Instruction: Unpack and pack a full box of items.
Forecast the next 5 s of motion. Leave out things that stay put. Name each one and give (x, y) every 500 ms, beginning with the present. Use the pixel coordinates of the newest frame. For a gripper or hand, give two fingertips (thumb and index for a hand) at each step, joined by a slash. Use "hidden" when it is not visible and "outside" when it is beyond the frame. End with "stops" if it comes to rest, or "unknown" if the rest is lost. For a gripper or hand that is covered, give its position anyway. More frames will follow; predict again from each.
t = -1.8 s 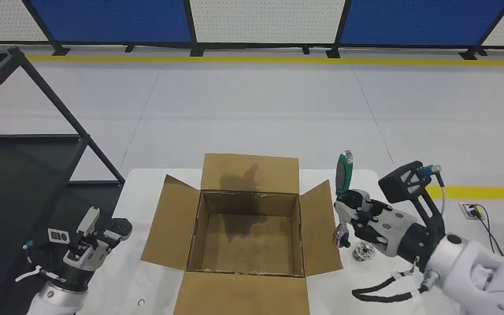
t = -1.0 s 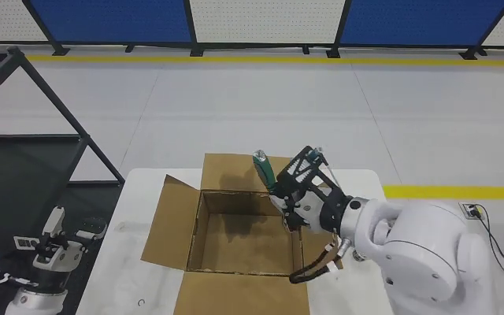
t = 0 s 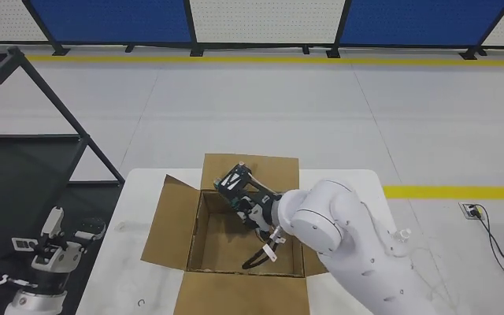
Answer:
green-handled ratchet wrench: (241, 211) (247, 227) (254, 235) (257, 238) stops
robot's left gripper: (98, 221)/(55, 209) (96, 221)/(53, 210) (96, 221)/(53, 210) (96, 221)/(53, 210) (96, 221)/(53, 210) (96, 221)/(53, 210) (96, 221)/(53, 210) (96, 221)/(53, 210) (96, 221)/(53, 210) (107, 225)/(68, 215) (119, 222)/(80, 216)
robot's right gripper: (242, 211)/(243, 210) (243, 228)/(244, 227) (252, 234)/(253, 233) (257, 238)/(258, 237) (257, 242)/(259, 240) (243, 244)/(261, 227) (234, 240)/(258, 216) (231, 249)/(263, 204) (239, 232)/(277, 181) (257, 218)/(303, 165) (366, 201)/(430, 171)

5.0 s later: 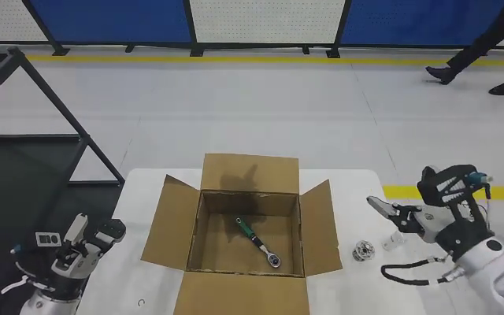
round metal part with holes: (363, 251) (363, 251) (363, 251) (363, 251) (363, 251) (371, 246) (378, 240) (374, 230) (305, 226) (274, 239) (268, 235)
passer-by's hand: outside outside (391, 8)/(389, 15) (319, 9)/(320, 17) (203, 18)/(207, 24) outside outside outside outside outside outside
robot's right gripper: (366, 201)/(430, 171) (385, 256)/(440, 234) (370, 271)/(417, 248) (355, 278)/(395, 254) (349, 266)/(387, 250) (347, 259)/(383, 246) (359, 247)/(375, 242) (374, 229)/(395, 217) (285, 239)/(302, 219) (269, 252)/(283, 232) (258, 251)/(272, 233)

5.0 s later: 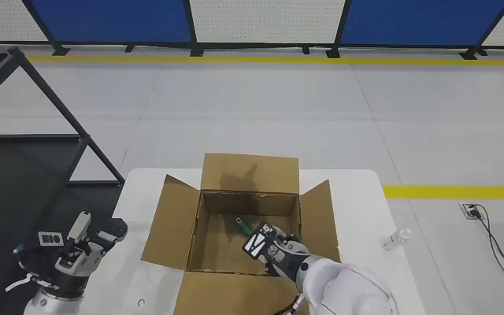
round metal part with holes: (268, 235) (255, 224) (256, 226) hidden hidden hidden (268, 227) stops
robot's right gripper: (258, 251)/(272, 233) (249, 230)/(264, 220) (249, 232)/(264, 222) (256, 221)/(271, 216) (258, 226)/(274, 221) (252, 230)/(282, 220) (241, 238)/(281, 220) (243, 247)/(288, 213) (315, 226)/(368, 208) (345, 221)/(397, 215) (356, 228)/(405, 219)

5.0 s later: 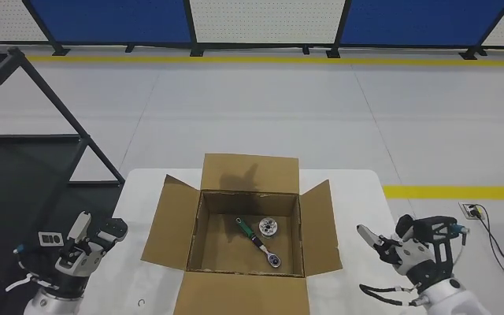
small clear bottle with white cap: hidden (396, 239) (396, 239) (399, 238) (393, 225) (340, 217) (283, 222) (262, 226) (233, 222) (229, 227) (228, 229)
robot's left gripper: (121, 221)/(83, 214) (121, 221)/(83, 214) (121, 221)/(83, 214) (121, 221)/(83, 214) (121, 221)/(83, 214) (102, 221)/(56, 217) (92, 221)/(42, 219) stops
robot's right gripper: (356, 228)/(405, 219) (399, 241)/(453, 235) (385, 246)/(429, 242) (387, 234)/(405, 233) (399, 212)/(410, 208) (323, 212)/(334, 204) (276, 221)/(285, 212) (246, 229)/(254, 221) (219, 222)/(225, 215) (220, 227)/(226, 220) (221, 229)/(226, 222)

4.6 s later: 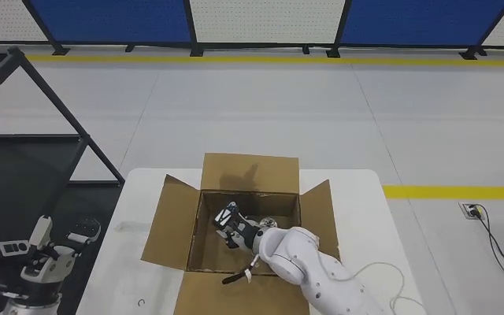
robot's left gripper: (92, 221)/(42, 219) (92, 221)/(42, 219) (92, 221)/(42, 219) (92, 221)/(42, 219) (92, 220)/(42, 219) (92, 221)/(42, 219) (136, 226)/(113, 216) (145, 233)/(128, 222) (161, 235)/(146, 224) (178, 237)/(163, 229) (213, 239)/(207, 225)
robot's right gripper: (220, 229)/(226, 221) (221, 230)/(226, 222) (216, 236)/(232, 214) (212, 247)/(238, 209) (208, 257)/(248, 205) (210, 257)/(256, 203) (277, 223)/(325, 192) (337, 210)/(370, 199) (336, 207)/(355, 216) (311, 228)/(324, 230) (271, 226)/(286, 230)

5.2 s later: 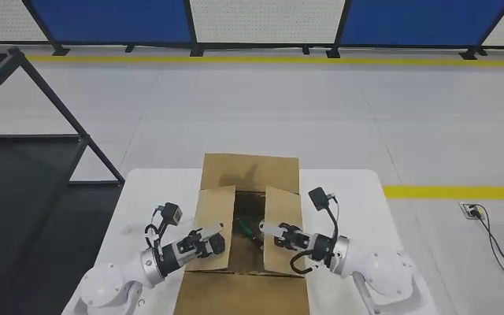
robot's left gripper: (222, 240)/(220, 224) (227, 243)/(229, 225) (228, 246)/(233, 225) (226, 241)/(227, 223) (196, 231)/(181, 218) (195, 225)/(180, 211) (186, 190)/(187, 179) (180, 180)/(183, 171) (189, 178)/(196, 165) (196, 170)/(209, 162) (202, 169)/(213, 161)
robot's right gripper: (262, 226)/(278, 233) (251, 232)/(270, 240) (252, 232)/(272, 242) (256, 237)/(272, 241) (275, 261)/(284, 252) (280, 266)/(286, 259) (321, 296)/(312, 298) (340, 288)/(325, 297) (345, 289)/(325, 302) (353, 296)/(331, 313) (323, 298)/outside

